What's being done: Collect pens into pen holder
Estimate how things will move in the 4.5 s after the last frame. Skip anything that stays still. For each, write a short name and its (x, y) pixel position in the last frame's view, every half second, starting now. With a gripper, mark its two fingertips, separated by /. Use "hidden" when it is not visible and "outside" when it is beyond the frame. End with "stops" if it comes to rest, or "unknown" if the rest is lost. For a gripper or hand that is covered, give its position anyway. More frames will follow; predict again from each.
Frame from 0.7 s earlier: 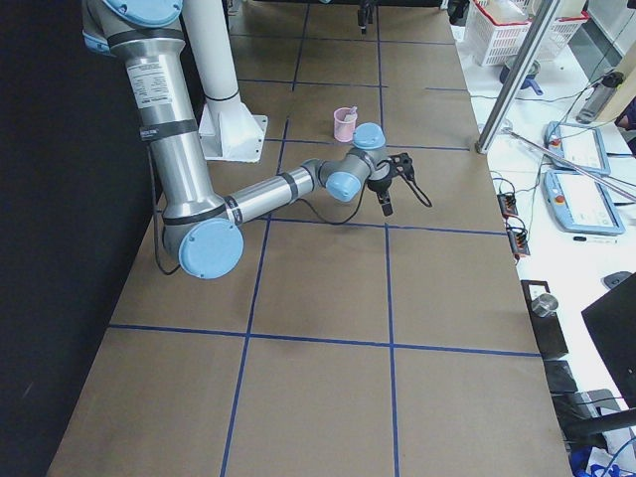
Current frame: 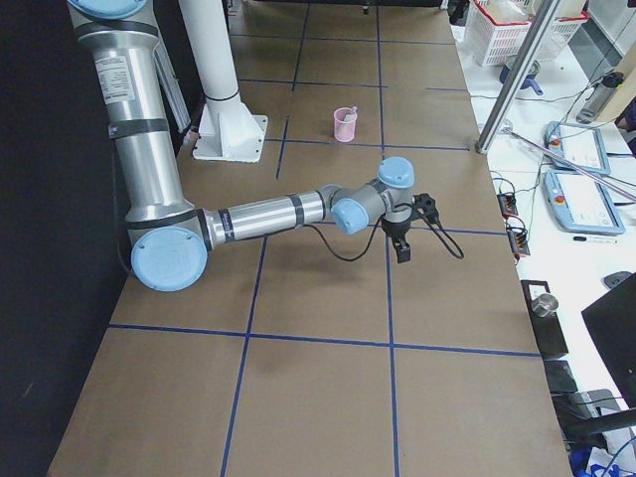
robot's left gripper: outside/(366, 1) outside outside outside outside outside outside stops
robot's right gripper: (391, 275)/(403, 303) (377, 313)/(387, 348) (349, 324)/(357, 360) (333, 317)/(342, 352) (341, 309)/(348, 343) (341, 302)/(345, 337) stops

